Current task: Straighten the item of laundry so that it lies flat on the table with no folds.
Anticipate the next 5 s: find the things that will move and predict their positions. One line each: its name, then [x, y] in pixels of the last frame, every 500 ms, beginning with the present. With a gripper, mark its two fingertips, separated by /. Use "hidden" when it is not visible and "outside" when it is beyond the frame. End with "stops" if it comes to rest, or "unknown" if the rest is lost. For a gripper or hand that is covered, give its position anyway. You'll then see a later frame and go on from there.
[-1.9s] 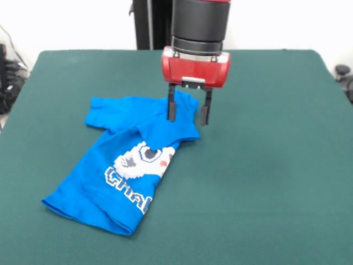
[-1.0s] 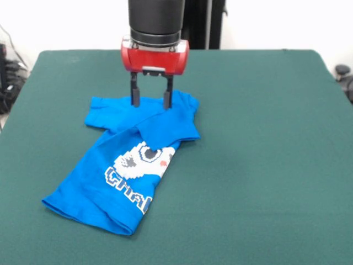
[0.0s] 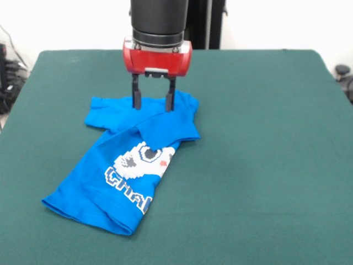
gripper: [165, 109]/[142, 107] [170, 110]/[147, 108] [186, 114]/[162, 113] [198, 117]/[174, 118] [204, 122]/[182, 123] [204, 124]/[183, 125] [206, 126]/[186, 128] [207, 131]/[187, 133] stops

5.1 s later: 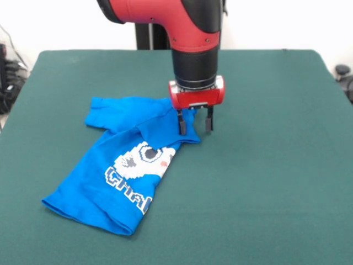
gripper: [207, 131]/[187, 133] [207, 131]/[187, 133] [207, 131]/[187, 133] [195, 135]/[195, 135] [199, 135]/[199, 135] [204, 135]/[204, 135] [204, 136]/[204, 136] [204, 136]/[204, 136] [203, 134]/[203, 134] [203, 134]/[203, 134] [202, 131]/[202, 131]

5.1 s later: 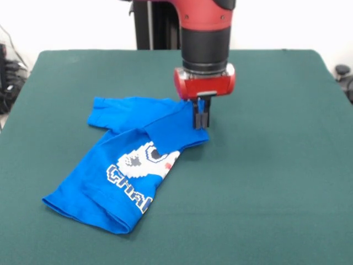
blue T-shirt: [130, 157] [131, 157] [131, 157] [133, 157] [136, 156] [138, 155] [142, 156] [155, 163] [161, 166] stops
gripper: [202, 130]/[202, 130] [204, 112]/[204, 112] [207, 109]/[207, 109] [211, 107]/[211, 107] [230, 102]/[230, 102] [238, 96]/[238, 96] [243, 87]/[243, 87] [254, 83]/[254, 83] [259, 85]/[259, 85] [263, 92]/[263, 92] [263, 96]/[263, 96]

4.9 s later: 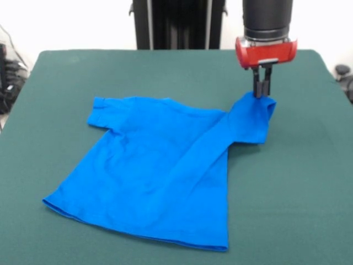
gripper: [263, 96]/[263, 96] [265, 98]/[265, 98] [266, 98]/[266, 98] [268, 99]/[268, 99] [269, 102]/[268, 102] [282, 104]/[260, 105] [287, 104]/[265, 105] [303, 99]/[281, 101] [300, 86]/[278, 87] [274, 106]/[250, 104] [253, 131]/[230, 127]

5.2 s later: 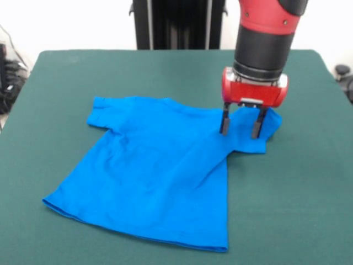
gripper: [251, 135]/[228, 132] [247, 147]/[225, 142] [245, 150]/[223, 145] [237, 150]/[216, 142] [241, 148]/[221, 139] [245, 147]/[226, 136] [246, 149]/[227, 138] [245, 152]/[226, 141] [252, 152]/[233, 141] [252, 152]/[233, 141] [255, 148]/[236, 137]

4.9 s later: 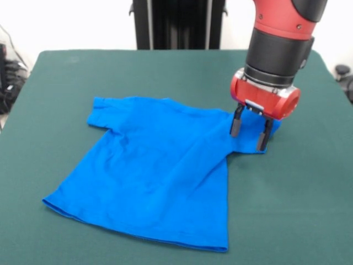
gripper: [255, 149]/[235, 138] [257, 141]/[237, 131] [254, 138]/[236, 127] [258, 137]/[240, 127] [268, 140]/[250, 131] [265, 143]/[248, 133] [248, 153]/[232, 142] [247, 155]/[231, 145] [247, 155]/[231, 145] [236, 149]/[236, 149] [236, 149]/[236, 149]

